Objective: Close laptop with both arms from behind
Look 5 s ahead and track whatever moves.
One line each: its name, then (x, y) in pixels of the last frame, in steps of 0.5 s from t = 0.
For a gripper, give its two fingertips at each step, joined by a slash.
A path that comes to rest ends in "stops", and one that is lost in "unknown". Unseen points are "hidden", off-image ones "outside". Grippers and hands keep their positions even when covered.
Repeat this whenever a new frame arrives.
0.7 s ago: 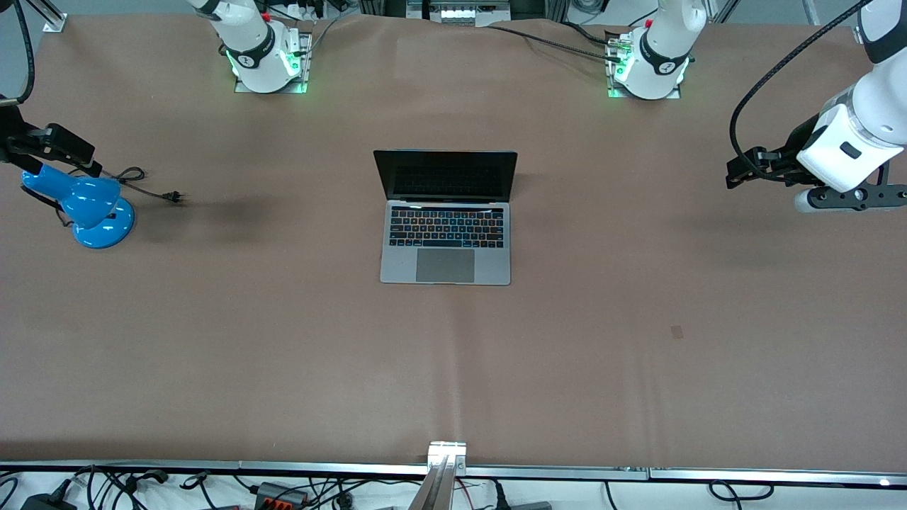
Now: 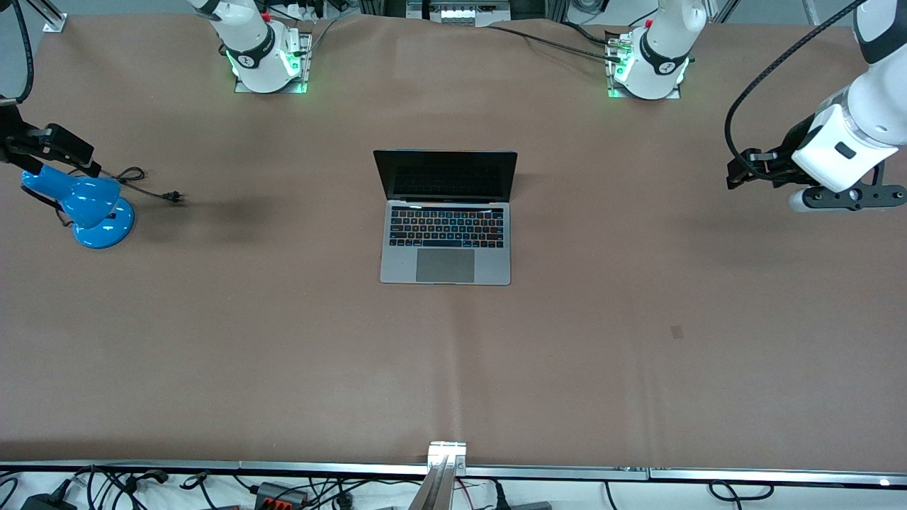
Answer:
silver laptop: (445, 217) (445, 217) (445, 217) (445, 217) (445, 217) (445, 218) (445, 222) (445, 227) (445, 240) stops
robot's left gripper: (729, 184)/(772, 183) (736, 177)/(738, 177) (647, 157)/(648, 158) (551, 117)/(551, 117) (510, 107)/(511, 107) (503, 137)/(504, 137) (499, 149)/(500, 149) (499, 167)/(500, 167) (504, 197)/(504, 197) (505, 225)/(505, 225) (500, 245)/(501, 245)
robot's right gripper: (42, 171)/(96, 174) (74, 172)/(86, 173) (126, 177)/(127, 177) (247, 153)/(247, 153) (314, 132)/(314, 132) (363, 138)/(364, 138) (398, 145)/(398, 145) (401, 161)/(401, 161) (397, 181)/(397, 181) (390, 208)/(390, 208) (393, 240)/(393, 240)

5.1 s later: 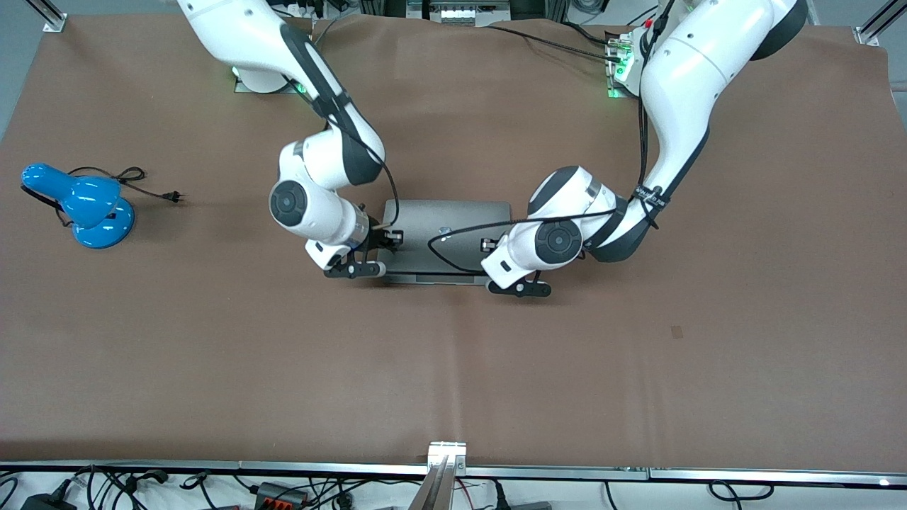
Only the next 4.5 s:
robot's left gripper: (500, 249)/(500, 249) (495, 261)/(496, 261) (495, 266)/(496, 266) (527, 273)/(527, 273) (618, 264)/(620, 264) (741, 200)/(772, 199) (729, 206)/(784, 204) stops
robot's right gripper: (393, 248)/(394, 248) (396, 256)/(397, 256) (395, 258)/(396, 258) (362, 268)/(362, 268) (243, 252)/(250, 251) (157, 251)/(201, 247) (55, 254)/(110, 254) (45, 234)/(101, 236) (49, 187)/(107, 189) (55, 171)/(112, 174)

